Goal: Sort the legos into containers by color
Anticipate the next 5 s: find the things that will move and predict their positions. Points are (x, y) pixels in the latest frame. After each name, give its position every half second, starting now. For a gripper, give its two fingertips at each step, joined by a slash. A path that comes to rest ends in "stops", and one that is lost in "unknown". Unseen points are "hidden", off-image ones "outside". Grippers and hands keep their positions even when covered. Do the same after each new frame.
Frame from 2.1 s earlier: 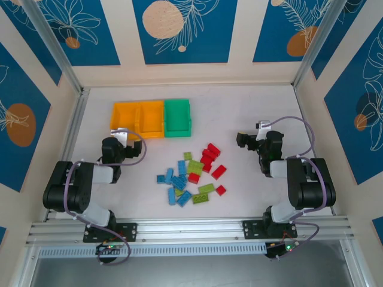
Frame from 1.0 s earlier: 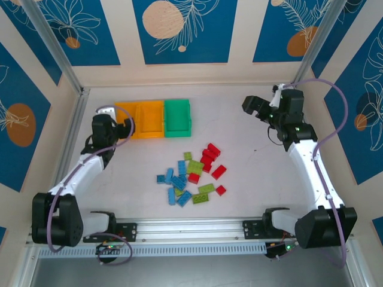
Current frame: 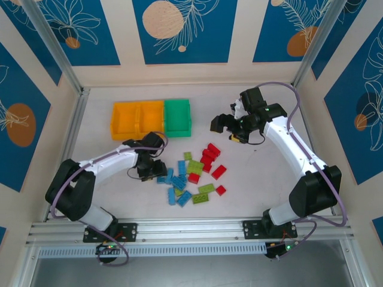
small blue square brick: (160, 179) (159, 179) hidden hidden (127, 116) stops
long red brick: (214, 149) (214, 149) (214, 149) (214, 149) (214, 149) (209, 147) (207, 137) (204, 128) (203, 122) hidden hidden
robot's left gripper: (152, 179)/(163, 176) (156, 182)/(163, 180) (140, 139)/(144, 137) (126, 115)/(134, 111) (127, 107)/(137, 103) (147, 136)/(161, 148) (150, 133)/(164, 149) (151, 136)/(165, 151) (145, 137)/(164, 144) (148, 152)/(163, 151) (172, 153)/(186, 154)
robot's right gripper: (212, 130)/(229, 138) (211, 132)/(229, 139) (203, 128)/(220, 134) (200, 126)/(218, 132) (208, 140)/(228, 142) (209, 148)/(219, 149) (208, 144)/(222, 144) (210, 142)/(213, 142) (182, 107)/(185, 107) (171, 110)/(177, 110) (199, 106)/(209, 107)

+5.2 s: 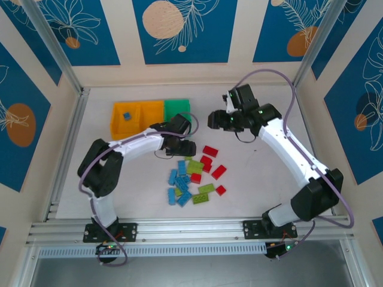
long red brick: (210, 151) (210, 151) (210, 151) (210, 151) (210, 151) (210, 151) (213, 148) (194, 119) (177, 112) (173, 113) (172, 115)
small lime green square brick: (187, 155) (186, 155) hidden hidden hidden (158, 112) stops
robot's left gripper: (178, 153)/(192, 153) (180, 157)/(188, 157) (165, 138)/(171, 138) (150, 112)/(159, 110) (146, 108)/(157, 106) (142, 129)/(160, 139) (144, 127)/(162, 139) (141, 126)/(160, 136) (135, 135)/(155, 136) (153, 156)/(166, 155) (166, 173)/(177, 173)
robot's right gripper: (211, 122)/(224, 124) (217, 134)/(231, 136) (211, 131)/(224, 133) (211, 133)/(224, 135) (213, 143)/(226, 145) (203, 153)/(218, 150) (210, 152)/(218, 151) (198, 131)/(204, 131) (172, 115)/(180, 115) (185, 109)/(197, 108) (200, 131)/(212, 132)

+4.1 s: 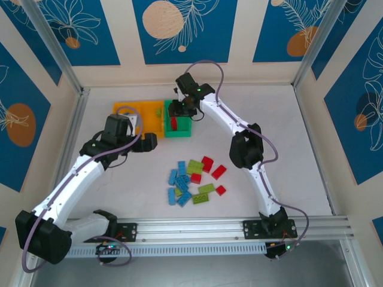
red square brick: (207, 162) (207, 162) (207, 162) (207, 162) (207, 162) (207, 162) (208, 162) (211, 161) (210, 155) (194, 127) (182, 115)
long blue brick: (173, 177) (171, 177) (169, 177) (165, 173) (152, 150) (138, 128) (131, 117) (131, 117) (131, 117) hidden hidden
robot's left gripper: (134, 140)/(154, 139) (159, 162)/(170, 161) (167, 174)/(178, 174) (164, 174)/(169, 174) (129, 120)/(133, 120) (124, 106)/(133, 104) (135, 100)/(147, 100) (142, 132)/(158, 148) (144, 131)/(159, 147) (143, 130)/(159, 144) (140, 132)/(159, 139)
robot's right gripper: (172, 114)/(181, 114) (192, 114)/(204, 114) (200, 131)/(212, 132) (199, 130)/(211, 132) (197, 130)/(210, 131) (196, 131)/(208, 132) (198, 144)/(211, 144) (201, 160)/(214, 157) (211, 158)/(218, 157) (204, 134)/(210, 134) (173, 103)/(180, 103)

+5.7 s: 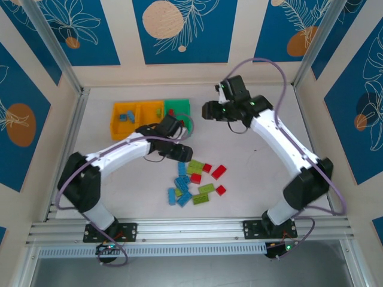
long red brick: (219, 172) (219, 172) (219, 172) (219, 172) (219, 172) (219, 172) (219, 172) (219, 173) (220, 174) (224, 170) (195, 127)
long lime green brick: (196, 164) (196, 164) (187, 158) hidden hidden hidden hidden (150, 117) stops
robot's left gripper: (174, 154)/(189, 157) (186, 157)/(198, 164) (176, 155)/(187, 159) (165, 154)/(185, 156) (167, 154)/(180, 155) (163, 137)/(176, 137) (146, 116)/(162, 112) (145, 107)/(163, 103) (159, 136)/(174, 151) (166, 137)/(179, 154) (157, 130)/(175, 141)
robot's right gripper: (205, 113)/(217, 113) (221, 136)/(233, 138) (221, 136)/(233, 137) (221, 135)/(233, 137) (220, 136)/(232, 138) (219, 135)/(231, 137) (219, 134)/(231, 136) (218, 149)/(231, 154) (212, 169)/(224, 174) (221, 171)/(227, 173) (190, 118)/(195, 119)

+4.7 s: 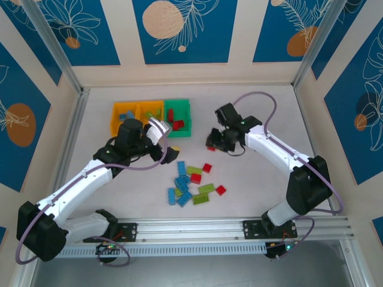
long red brick: (213, 145) (183, 115) (183, 120) stops
red square brick: (207, 168) (207, 168) (207, 168) (207, 168) (207, 168) (207, 168) (207, 168) (207, 168) (207, 168) (202, 158) (190, 133)
long blue brick: (171, 196) (171, 196) (171, 196) (171, 196) (168, 196) (156, 175) (143, 143) hidden hidden (127, 126) (127, 126)
robot's left gripper: (164, 133)/(179, 149) (154, 135)/(173, 141) (162, 164)/(175, 165) (166, 194)/(178, 195) (163, 197)/(172, 198) (158, 185)/(162, 186) (130, 126)/(134, 125) (120, 113)/(128, 111) (146, 115)/(155, 119) (152, 138)/(162, 158) (156, 142)/(164, 166)
robot's right gripper: (210, 146)/(216, 147) (180, 116)/(188, 116) (190, 110)/(202, 111) (211, 122)/(225, 125) (213, 119)/(226, 122) (212, 119)/(225, 122) (202, 123)/(215, 125) (204, 133)/(218, 136) (202, 160)/(217, 163) (205, 167)/(215, 170) (198, 142)/(205, 144)

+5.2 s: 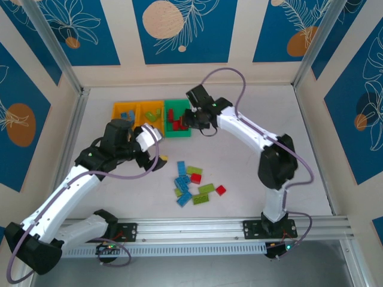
red square brick: (186, 123) (174, 120) (171, 122) stops
long blue brick: (181, 185) (181, 185) (181, 185) (181, 185) (176, 189) (182, 194) stops
blue brick: (185, 179) (185, 179) (185, 179) hidden hidden hidden hidden hidden (171, 177) (143, 141) (123, 118)
long blue brick: (184, 199) (184, 199) (184, 199) (184, 199) (179, 208) stops
small lime green square brick: (178, 191) (178, 191) (178, 191) (178, 191) (172, 195) stops
robot's left gripper: (154, 137)/(166, 157) (142, 138)/(163, 143) (158, 167)/(179, 167) (169, 179)/(188, 185) (170, 181)/(181, 186) (163, 181)/(181, 186) (169, 185)/(187, 192) (175, 176)/(186, 183) (173, 174)/(180, 178) (134, 129)/(140, 128) (117, 111)/(127, 108)
robot's right gripper: (186, 123)/(193, 124) (174, 106)/(185, 106) (215, 117)/(231, 121) (221, 126)/(237, 131) (221, 125)/(237, 130) (219, 127)/(235, 132) (217, 128)/(233, 133) (217, 128)/(233, 133) (217, 128)/(233, 133) (212, 129)/(228, 134) (205, 134)/(221, 138)

